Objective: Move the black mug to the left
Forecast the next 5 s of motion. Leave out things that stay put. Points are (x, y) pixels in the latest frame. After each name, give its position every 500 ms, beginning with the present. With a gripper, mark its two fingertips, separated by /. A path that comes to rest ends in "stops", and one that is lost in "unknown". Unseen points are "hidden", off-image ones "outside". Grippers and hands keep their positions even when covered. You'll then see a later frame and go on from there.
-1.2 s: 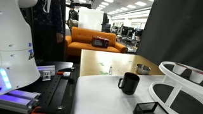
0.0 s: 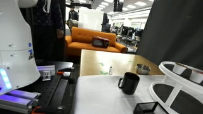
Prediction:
black mug: (129, 83) (129, 83) (129, 83) (129, 83) (129, 83) (129, 83) (130, 84) (130, 84) (132, 84) (131, 83) (128, 78)
gripper: (121, 12)/(116, 12) (131, 39)/(125, 35) (128, 57)/(122, 50) (126, 62)/(121, 55) (127, 64)/(122, 56) (124, 77)/(121, 68) (124, 87)/(119, 76) (125, 89)/(121, 82) (124, 86)/(123, 84) (124, 85)/(122, 84) (123, 80)/(121, 79)

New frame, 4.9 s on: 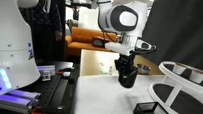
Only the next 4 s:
black mug: (128, 78) (127, 74) (127, 70) (126, 65) (124, 64) (123, 67) (123, 68) stops
gripper: (123, 81)/(121, 80) (121, 74)/(119, 73) (126, 73)/(123, 73) (126, 67)/(124, 67) (125, 66)/(123, 66) (124, 70)/(122, 70) (126, 71)/(124, 70) (128, 75)/(122, 74) (132, 77)/(119, 74)

